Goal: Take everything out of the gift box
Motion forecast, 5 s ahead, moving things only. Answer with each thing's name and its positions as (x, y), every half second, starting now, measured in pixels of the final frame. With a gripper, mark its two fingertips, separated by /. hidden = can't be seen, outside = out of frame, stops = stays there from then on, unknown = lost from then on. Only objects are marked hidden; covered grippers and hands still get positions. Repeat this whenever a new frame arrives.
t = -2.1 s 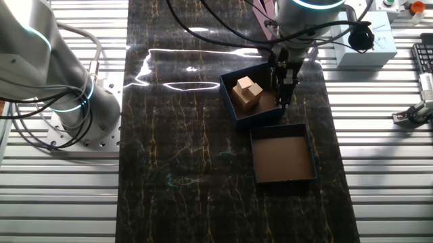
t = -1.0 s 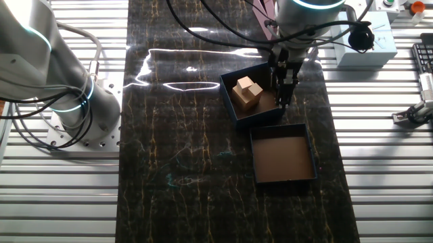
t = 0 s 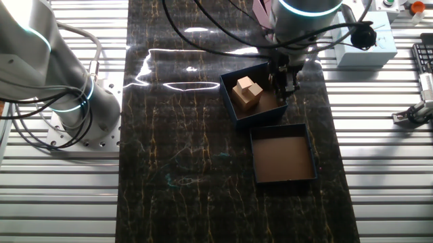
gripper: (273, 78)/(279, 97) (275, 83)/(275, 84) (269, 82)/(270, 84) (256, 79)/(260, 89) (255, 77)/(261, 96) (255, 81)/(262, 99) (254, 83)/(261, 100) (253, 83)/(261, 100) (254, 87)/(260, 98) (254, 88)/(260, 97) (258, 85)/(263, 93)

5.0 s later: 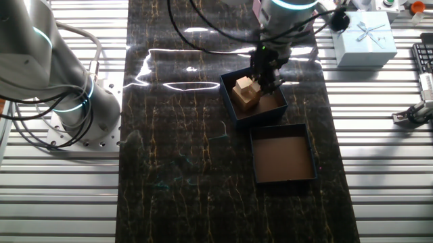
small wooden cube: (256, 87) (272, 77) (289, 66) (294, 67) (293, 75) (295, 74) (299, 70) stops
gripper: (258, 85)/(263, 93) (276, 73)/(280, 81) (293, 59)/(297, 67) (298, 62)/(301, 70) (298, 62)/(302, 70) (292, 65)/(298, 76) (268, 71)/(273, 83) (262, 75)/(267, 87) (262, 72)/(269, 89) (268, 74)/(274, 86) (265, 71)/(272, 89)

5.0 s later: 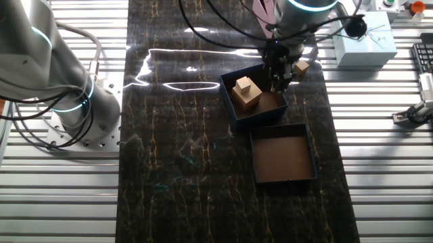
small wooden cube: (243, 85) (243, 85) (243, 85) (245, 85) (256, 82) (264, 86) (272, 89) (280, 93) (288, 96) (292, 98) (292, 98)
gripper: (265, 71)/(272, 89) (248, 73)/(255, 91) (243, 76)/(250, 93) (244, 80)/(249, 90) (268, 74)/(272, 81) (297, 69)/(301, 76) (293, 73)/(297, 80) (292, 73)/(297, 81) (294, 73)/(298, 81) (294, 73)/(298, 81) (285, 66)/(293, 79)

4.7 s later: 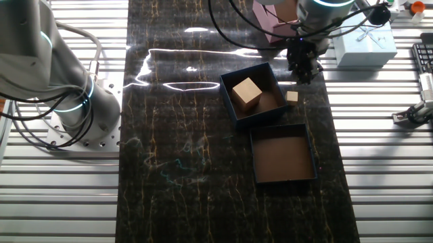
large wooden cube: (247, 95) (247, 95) (247, 95) (247, 95) (247, 95) (247, 94) (247, 94) (247, 94) (252, 91) (273, 78) (284, 76)
gripper: (294, 73)/(298, 81) (283, 63)/(292, 80) (274, 67)/(285, 83) (261, 74)/(274, 90) (252, 78)/(265, 93) (244, 77)/(261, 95) (242, 80)/(260, 98) (241, 83)/(257, 100) (246, 80)/(258, 94) (277, 66)/(291, 81) (295, 61)/(310, 74)

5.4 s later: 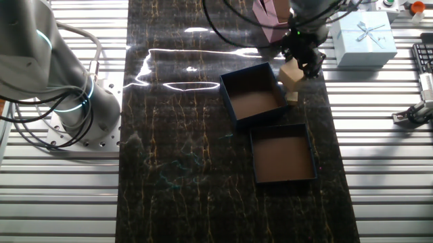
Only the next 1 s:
large wooden cube: (293, 75) (286, 72) (277, 69)

